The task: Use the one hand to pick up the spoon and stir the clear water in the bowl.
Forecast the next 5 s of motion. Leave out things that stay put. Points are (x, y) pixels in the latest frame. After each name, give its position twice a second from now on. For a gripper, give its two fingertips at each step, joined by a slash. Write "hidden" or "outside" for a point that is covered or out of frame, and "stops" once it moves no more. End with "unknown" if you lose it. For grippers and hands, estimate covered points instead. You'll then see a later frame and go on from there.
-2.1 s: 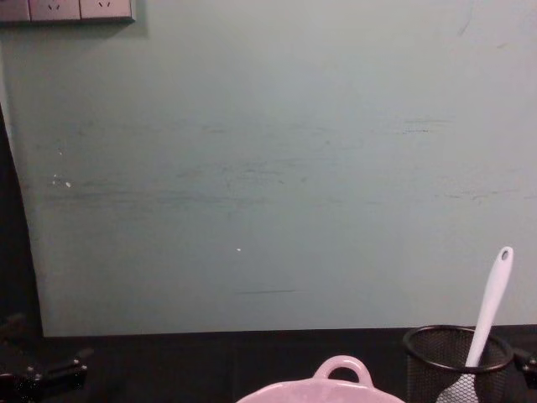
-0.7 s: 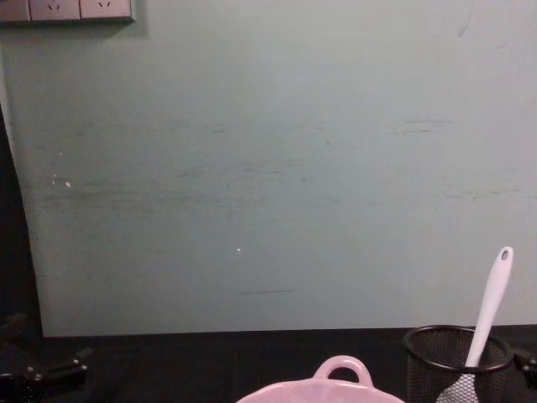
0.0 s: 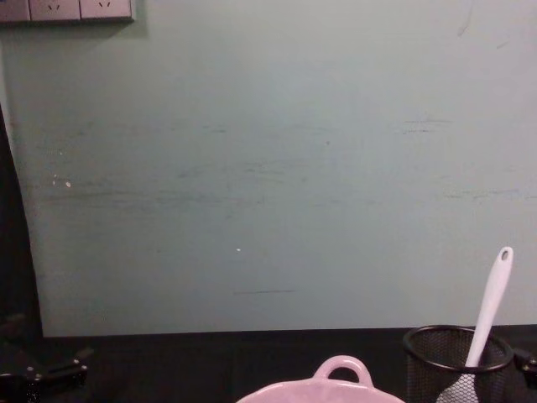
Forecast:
white silicone spatula: (474, 356) (474, 356) (474, 356) (474, 356) (474, 356) (474, 356) (474, 356) (474, 350) (471, 322) (468, 283) (463, 228)
robot's right gripper: (522, 358)/outside (522, 358)/outside outside outside (505, 269)/outside (484, 251)/(509, 292) (482, 251)/(502, 282) (487, 264)/(496, 277) (486, 255)/(491, 259) (463, 167)/(468, 169) (456, 111)/(461, 113)

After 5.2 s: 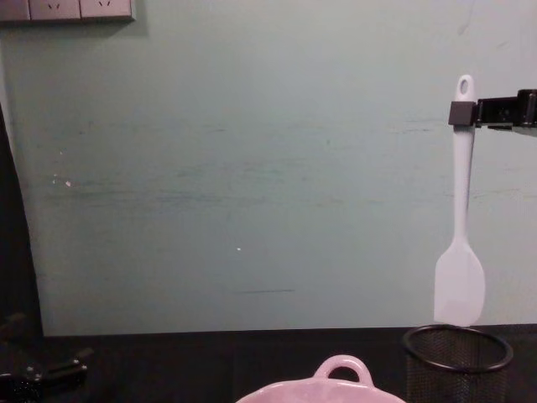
white silicone spatula: (461, 206) (408, 222) (350, 248) (313, 310) (294, 356) (298, 345) (334, 350) (292, 353) (289, 343) (290, 340) (283, 340)
robot's right gripper: (456, 114)/(462, 115) (453, 115)/(458, 116) (336, 153)/(341, 153) (296, 223)/(302, 221) (269, 268)/(274, 265) (291, 252)/(296, 250) (332, 254)/(338, 250) (263, 266)/(269, 262) (264, 257)/(270, 254) (330, 244)/(336, 241) (280, 268)/(286, 265)

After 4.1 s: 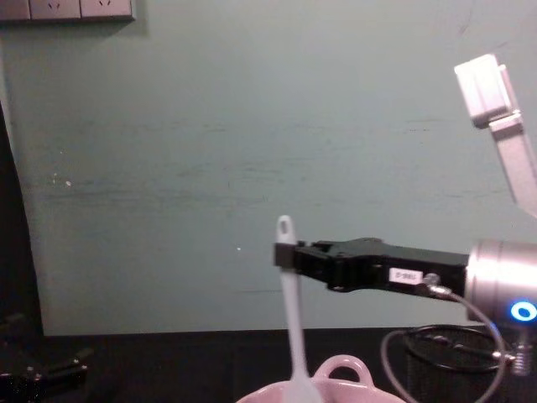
white silicone spatula: (296, 339) (289, 340) (281, 340) (274, 341) (337, 336) (316, 358) (271, 356) (331, 338) (325, 349) (273, 361) (293, 346)
robot's right gripper: (282, 252)/(288, 249) (330, 248)/(336, 245) (261, 269)/(267, 265) (255, 251)/(261, 249) (332, 247)/(338, 244) (298, 268)/(304, 264) (240, 262)/(247, 259) (317, 243)/(323, 241) (327, 250)/(333, 247) (237, 275)/(244, 272) (273, 252)/(279, 250)

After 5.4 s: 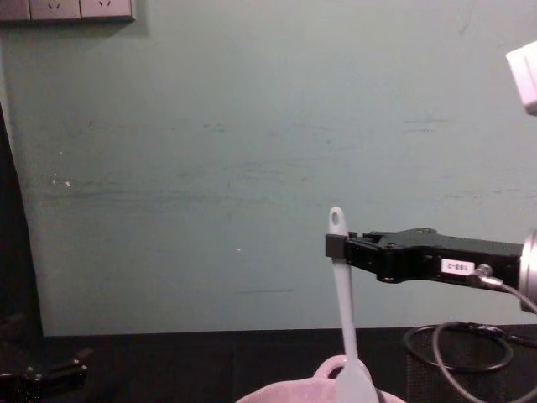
white silicone spatula: (349, 332) (331, 364) (264, 366) (288, 341) (315, 350) (312, 350) (288, 343) (275, 351) (265, 364) (258, 359) (267, 328)
robot's right gripper: (332, 244)/(338, 241) (302, 275)/(309, 271) (234, 277)/(241, 272) (266, 254)/(272, 251) (321, 248)/(327, 245) (235, 271)/(242, 267) (240, 258)/(247, 255) (324, 235)/(330, 233) (281, 274)/(287, 270) (212, 266)/(219, 263) (240, 240)/(247, 237)

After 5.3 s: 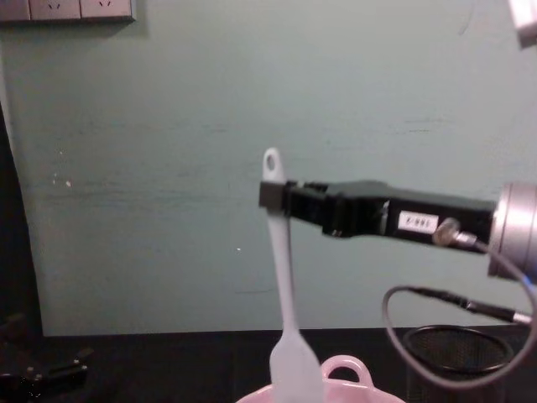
white silicone spatula: (286, 295) (340, 221) (403, 209) (460, 239) (460, 288) (456, 325) (459, 335) (465, 347) (469, 353) stops
robot's right gripper: (269, 188)/(276, 185) (323, 122)/(329, 121) (421, 110)/(426, 110) (462, 147)/(467, 147) (455, 202)/(461, 202) (456, 239)/(461, 240) (461, 248)/(465, 249) (458, 271)/(472, 276) (468, 309)/(500, 321) (489, 277)/(522, 291) outside

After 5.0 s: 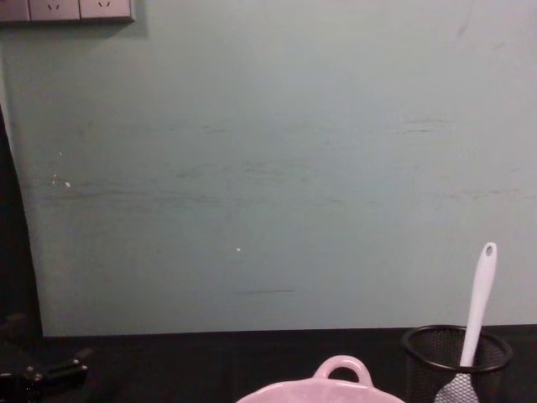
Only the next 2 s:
robot's right gripper: outside (529, 348)/outside (526, 357)/outside stops

